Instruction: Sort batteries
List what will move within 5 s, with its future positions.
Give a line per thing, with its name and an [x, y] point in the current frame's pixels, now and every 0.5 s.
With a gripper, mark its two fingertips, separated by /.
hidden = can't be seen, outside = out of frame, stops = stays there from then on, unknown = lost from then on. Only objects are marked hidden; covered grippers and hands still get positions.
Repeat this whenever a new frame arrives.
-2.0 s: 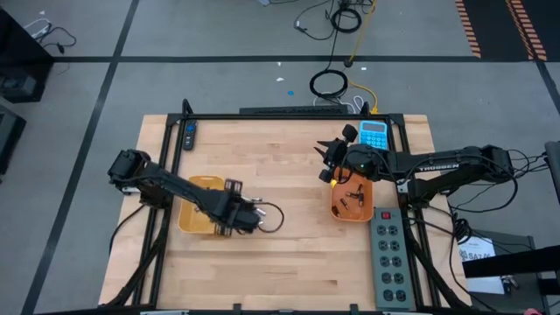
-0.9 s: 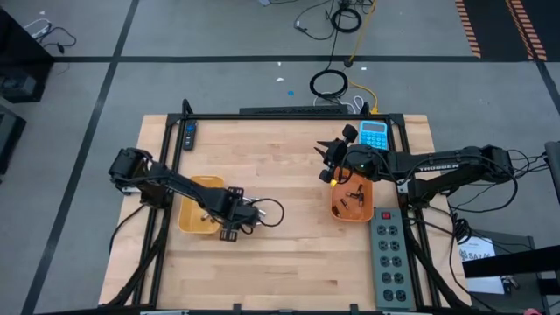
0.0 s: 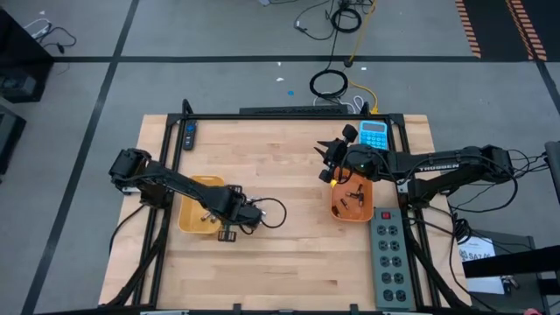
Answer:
silver cylindrical battery: hidden [246, 199] hidden hidden hidden hidden hidden hidden hidden [195, 209] [195, 209]
robot's left gripper: [234, 215]/[234, 216] [199, 201]/[199, 203] [203, 193]/[204, 202] [252, 200]/[252, 209] [247, 194]/[246, 203] [246, 197]/[245, 203] [243, 203]/[243, 205] [228, 213]/[228, 215] [199, 200]/[202, 207] [233, 197]/[239, 208] [233, 197]/[238, 205]
robot's right gripper: [315, 147]/[317, 142] [316, 148]/[318, 144] [316, 148]/[318, 144] [315, 155]/[317, 150] [319, 159]/[321, 155] [320, 163]/[322, 159] [319, 162]/[321, 158] [314, 165]/[316, 161] [312, 169]/[314, 164] [305, 171]/[306, 166] [272, 187]/[273, 182]

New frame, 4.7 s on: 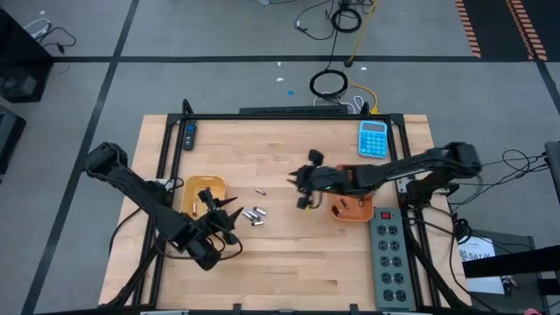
robot's left gripper: [238, 197]/[243, 208] [231, 196]/[235, 203] [254, 206]/[254, 211] [250, 185]/[251, 188] [264, 173]/[265, 184] [267, 177]/[267, 186] [259, 175]/[259, 184] [262, 182]/[260, 191] [262, 185]/[260, 194] [263, 186]/[261, 194] [260, 193]/[260, 194]
robot's right gripper: [289, 178]/[291, 174] [267, 189]/[267, 184] [268, 183]/[268, 173] [284, 183]/[285, 173] [293, 167]/[296, 157] [307, 167]/[310, 157] [306, 164]/[309, 154] [307, 170]/[309, 160] [308, 176]/[311, 166] stops

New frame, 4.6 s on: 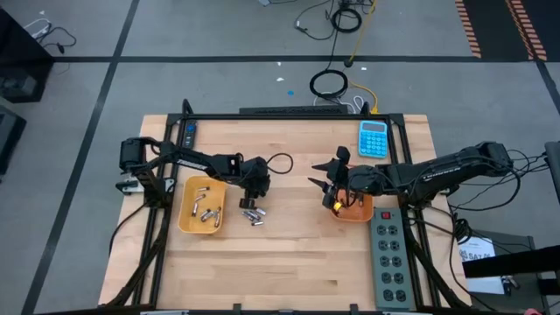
robot's left gripper: [263, 186]/[262, 193] [260, 195]/[260, 196] [251, 193]/[251, 194] [207, 195]/[208, 200] [228, 198]/[230, 208] [246, 205]/[245, 216] [247, 209]/[246, 220] [245, 216]/[245, 219] [246, 219]/[245, 221] [225, 201]/[225, 203] [194, 200]/[196, 202]
robot's right gripper: [308, 178]/[312, 168] [309, 177]/[312, 167] [311, 172]/[314, 162] [310, 172]/[313, 162] [310, 170]/[314, 160] [310, 171]/[313, 161] [310, 171]/[313, 161] [310, 171]/[313, 161] [310, 169]/[313, 159] [307, 160]/[310, 150] [297, 179]/[299, 169]

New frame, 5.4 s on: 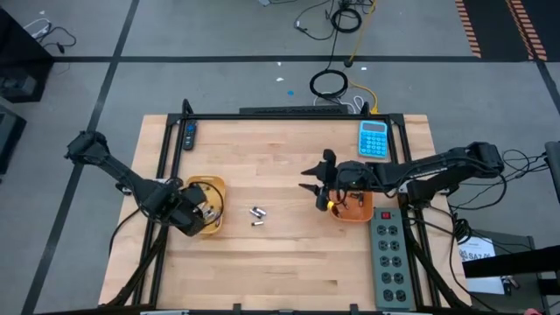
silver cylindrical battery: [257, 223] hidden hidden hidden hidden hidden hidden [211, 213] hidden hidden hidden
robot's left gripper: [194, 201]/[201, 212] [239, 201]/[241, 212] [253, 218]/[251, 226] [256, 220]/[255, 227] [258, 222]/[257, 224] [256, 223]/[256, 224] [224, 209]/[225, 211] [202, 205]/[206, 211] [231, 203]/[236, 215] [252, 203]/[251, 215] [258, 206]/[256, 217]
robot's right gripper: [299, 184]/[300, 174] [298, 184]/[301, 173] [298, 190]/[301, 179] [299, 196]/[302, 185] [300, 195]/[302, 185] [299, 193]/[301, 182] [295, 188]/[295, 177] [293, 184]/[294, 173] [289, 192]/[291, 182] [290, 200]/[291, 190] [290, 202]/[291, 192]

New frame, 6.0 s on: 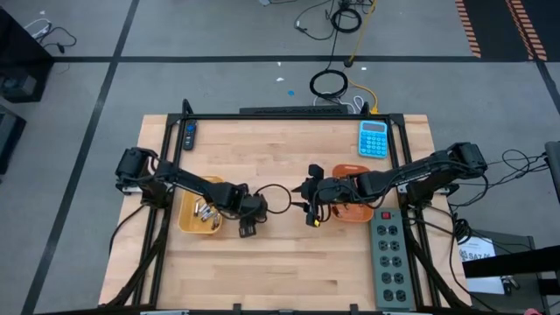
silver cylindrical battery: hidden [263, 200] [263, 200] [263, 200] [263, 200] [263, 200] [262, 199] [258, 201] [251, 209] stops
robot's left gripper: [247, 210]/[249, 221] [251, 217]/[251, 221] [248, 223]/[248, 225] [209, 209]/[210, 211] [202, 210]/[205, 215] [204, 206]/[211, 219] [206, 199]/[212, 212] [234, 196]/[238, 211] [240, 202]/[238, 216] [245, 201]/[243, 212] [249, 200]/[248, 206]
robot's right gripper: [290, 202]/[291, 192] [290, 202]/[291, 192] [291, 202]/[292, 192] [281, 198]/[283, 188] [265, 199]/[265, 189] [264, 201]/[264, 192] [264, 200]/[265, 191] [264, 196]/[264, 195] [254, 210]/[254, 209] [252, 208]/[252, 207] [252, 205]/[252, 204]

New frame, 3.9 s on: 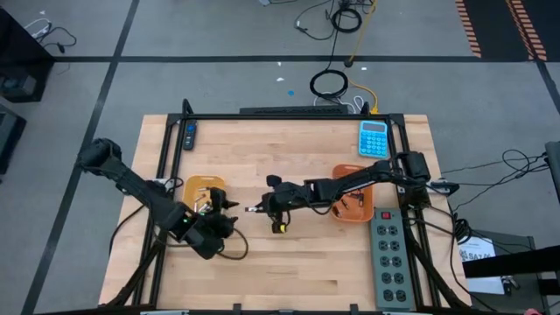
silver cylindrical battery: [251, 209] [251, 207] [250, 205] [250, 205] hidden [211, 213] [207, 208] stops
robot's left gripper: [239, 202]/[238, 216] [244, 203]/[242, 214] [249, 199]/[249, 207] [248, 198]/[247, 202] [244, 200]/[244, 203] [202, 210]/[203, 214] [217, 194]/[222, 209] [216, 178]/[218, 181] [211, 167]/[211, 167] [204, 162]/[204, 162] [208, 166]/[208, 166]
robot's right gripper: [257, 208]/[257, 207] [252, 211]/[252, 209] [252, 206]/[253, 204] [252, 206]/[253, 205] [254, 210]/[255, 200] [287, 212]/[290, 201] [306, 198]/[308, 187] [324, 163]/[324, 161] [350, 151]/[350, 151] [370, 145]/[370, 145] [380, 139]/[380, 139]

